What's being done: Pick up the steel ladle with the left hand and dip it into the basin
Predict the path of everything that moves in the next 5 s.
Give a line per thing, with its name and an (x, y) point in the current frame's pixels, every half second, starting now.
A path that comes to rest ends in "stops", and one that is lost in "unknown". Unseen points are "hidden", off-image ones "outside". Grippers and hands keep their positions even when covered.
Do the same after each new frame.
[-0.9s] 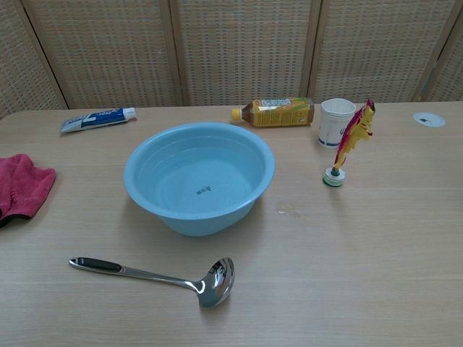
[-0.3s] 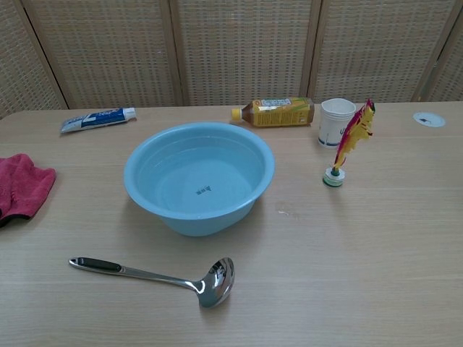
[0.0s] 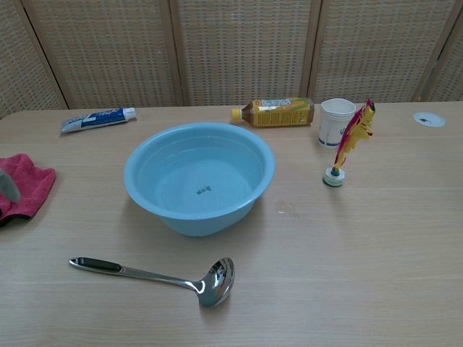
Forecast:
steel ladle with black handle: (161, 278) (161, 278) (161, 278) (161, 278) (161, 291) (157, 287) (163, 252) (176, 169) (183, 155) (190, 158) (196, 169)
robot's left hand: outside (100, 268) (113, 263) (123, 267) (129, 269) (120, 247) (116, 204) (127, 129) (133, 104) (157, 128) (162, 137)

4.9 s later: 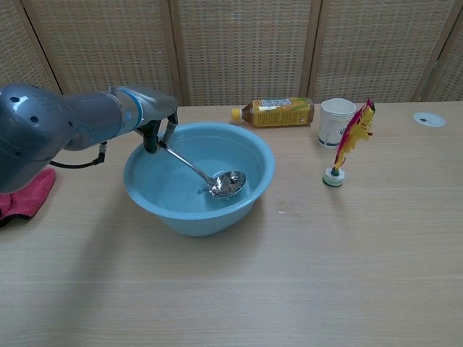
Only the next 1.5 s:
steel ladle with black handle: (195, 168) (201, 171) (201, 154) (190, 124)
robot's left hand: (162, 137) (169, 140) (170, 121) (157, 84)

